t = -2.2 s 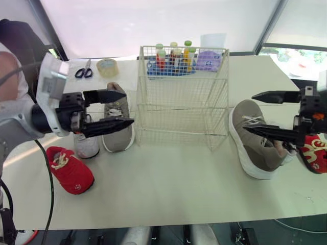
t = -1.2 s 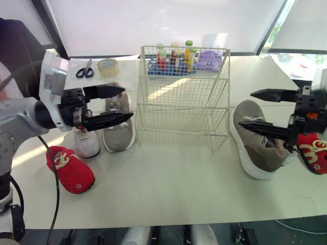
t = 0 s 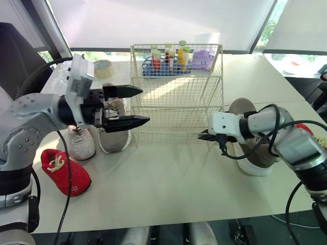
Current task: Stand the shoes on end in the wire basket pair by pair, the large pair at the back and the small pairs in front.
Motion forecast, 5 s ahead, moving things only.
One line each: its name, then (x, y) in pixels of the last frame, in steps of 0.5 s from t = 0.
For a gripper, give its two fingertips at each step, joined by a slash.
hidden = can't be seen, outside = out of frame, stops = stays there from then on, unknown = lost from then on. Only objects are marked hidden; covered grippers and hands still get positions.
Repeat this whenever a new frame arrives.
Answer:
large grey sneaker: (251, 137) (251, 137) (251, 137) (251, 137) (251, 137) (251, 137) (250, 137) (249, 138) (246, 138) (271, 79) (246, 54)
left gripper: (143, 91)/(150, 119) (144, 85)/(152, 113) (145, 84)/(154, 112) (147, 83)/(156, 111) (150, 85)/(158, 113) (153, 87)/(159, 115) (158, 88)/(162, 116) (162, 89)/(166, 117) (162, 88)/(167, 116) (162, 74)/(167, 98) (153, 64)/(158, 79)
right gripper: (200, 133)/(197, 138) (206, 136)/(204, 141) (202, 137)/(200, 143) (200, 133)/(198, 142) (206, 109)/(202, 136) (266, 112)/(246, 133) (277, 121)/(253, 138) (272, 130)/(249, 146) (266, 140)/(254, 145) (300, 83)/(292, 85) (283, 50)/(275, 57)

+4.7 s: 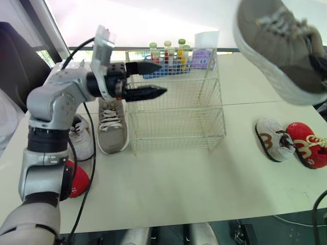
large grey sneaker: (284, 50) (220, 57) (180, 59) (191, 43) (202, 27) (197, 18) (197, 23) (185, 23) (198, 24) (207, 28) (198, 50)
small white shoe: (274, 140) (274, 140) (274, 140) (274, 140) (273, 139) (272, 138) (272, 138) (272, 138) (270, 137) stops
small red shoe: (306, 145) (306, 145) (306, 145) (306, 145) (306, 145) (306, 145) (306, 145) (306, 145) (303, 143) (301, 141) hidden
left gripper: (162, 67)/(168, 90) (148, 61)/(152, 72) (137, 55)/(141, 58) (141, 48)/(144, 48) (150, 36)/(154, 34) (148, 31)/(151, 28) (149, 39)/(152, 37) (152, 52)/(157, 55) (141, 62)/(151, 69) (132, 66)/(144, 77) (135, 66)/(148, 77)
right gripper: (318, 53)/(310, 56) (259, 49)/(252, 58) (222, 44)/(216, 58) (274, 9)/(255, 40) (246, 44)/(238, 50) (228, 28)/(223, 18) (221, 14)/(217, 7) (216, 2)/(212, 1) (216, 5)/(212, 10) (215, 18)/(209, 27) (201, 50)/(196, 59)

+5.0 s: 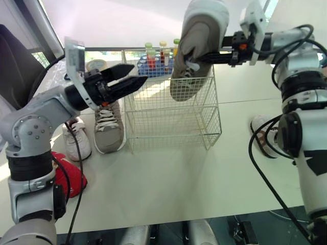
large grey sneaker: (198, 50) (199, 53) (196, 58) (194, 62) (198, 63) (199, 63) stops
large grey sneaker: (109, 120) (109, 120) (109, 120) (109, 120) (111, 118) (112, 118) (111, 108) (111, 54) (141, 9) (158, 19) (161, 37)
left gripper: (135, 66)/(148, 77) (140, 66)/(154, 79) (121, 61)/(138, 73) (103, 55)/(123, 68) (102, 80)/(112, 85) (104, 95)/(109, 96) (99, 89)/(104, 90) outside outside (142, 0)/(150, 0) (143, 2)/(151, 13)
right gripper: (201, 50)/(196, 59) (203, 47)/(194, 69) (220, 34)/(208, 63) (236, 21)/(223, 58) (195, 54)/(188, 95) (178, 67)/(173, 109) (180, 67)/(174, 108) (181, 65)/(175, 105) (184, 62)/(176, 103) (187, 62)/(177, 103) (189, 63)/(179, 103)

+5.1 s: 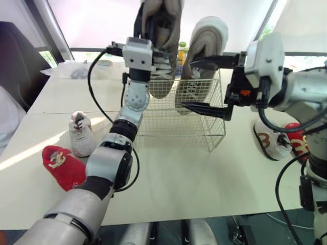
large grey sneaker: (161, 41) (162, 53) (160, 63) (161, 65) (161, 65) (161, 65) (160, 64) (159, 64) stops
small white shoe: (272, 139) (272, 139) (272, 139) (272, 139) (272, 139) (273, 140) (285, 110) (298, 73) (288, 44) (197, 52) (187, 67)
left gripper: (143, 3)/(151, 16) (143, 29)/(155, 41) (133, 56)/(156, 65) (127, 62)/(152, 75) (139, 83)/(152, 100) (148, 89)/(159, 107) (149, 86)/(161, 103) (150, 81)/(161, 97) (150, 74)/(161, 88) (152, 60)/(162, 71) (150, 63)/(158, 73)
right gripper: (190, 64)/(179, 104) (189, 64)/(180, 104) (189, 64)/(180, 104) (214, 70)/(201, 103) (282, 104)/(258, 119) (295, 136)/(275, 144) (301, 116)/(283, 122) (310, 83)/(293, 89) (300, 56)/(282, 65) (228, 53)/(209, 77) (217, 63)/(205, 84)

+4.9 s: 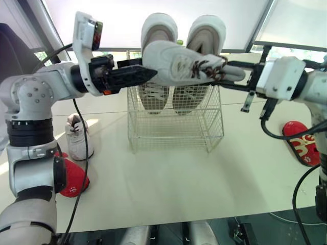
small white shoe: (189, 65) (180, 75) (176, 74) (180, 56) (184, 46) (184, 51) (191, 61) (203, 81) (198, 97) (194, 102) (193, 103)
small white shoe: (81, 136) (81, 136) (81, 136) (81, 136) (81, 136) (81, 136) (80, 136) (76, 139) stops
left gripper: (149, 62)/(158, 72) (154, 70)/(160, 75) (157, 69)/(162, 71) (159, 56)/(164, 55) (161, 49)/(166, 47) (162, 58)/(168, 59) (153, 70)/(166, 80) (145, 78)/(156, 90) (144, 81)/(156, 94) (139, 84)/(152, 97) (83, 93)/(101, 100)
right gripper: (219, 62)/(205, 82) (210, 69)/(202, 89) (204, 69)/(200, 84) (204, 57)/(200, 60) (203, 44)/(198, 40) (198, 37)/(193, 36) (200, 42)/(196, 51) (211, 61)/(207, 79) (204, 80)/(205, 96) (203, 79)/(204, 104) (198, 63)/(200, 104)

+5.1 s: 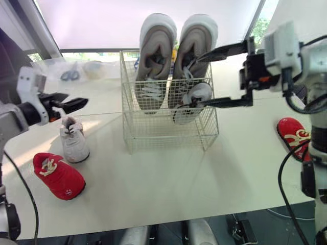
large grey sneaker: (155, 63) (159, 63) (162, 63) (162, 63) stops
small white shoe: (76, 140) (77, 139) (78, 137) (100, 52) (149, 59) (155, 84) (157, 101) stops
left gripper: (69, 95)/(88, 101) (71, 117)/(80, 119) (74, 121)/(79, 125) (82, 27)/(89, 28) (134, 26)/(143, 34) (147, 57)/(152, 77) (142, 76)/(154, 95) (126, 79)/(148, 97) (138, 94)/(144, 115) (153, 101)/(157, 124) (155, 101)/(161, 124)
right gripper: (196, 60)/(199, 103) (189, 69)/(190, 112) (189, 71)/(190, 112) (193, 69)/(191, 109) (201, 67)/(196, 107) (202, 69)/(196, 108) (204, 73)/(199, 111) (226, 76)/(216, 110) (309, 95)/(283, 109) (326, 134)/(306, 143) (319, 135)/(301, 144)

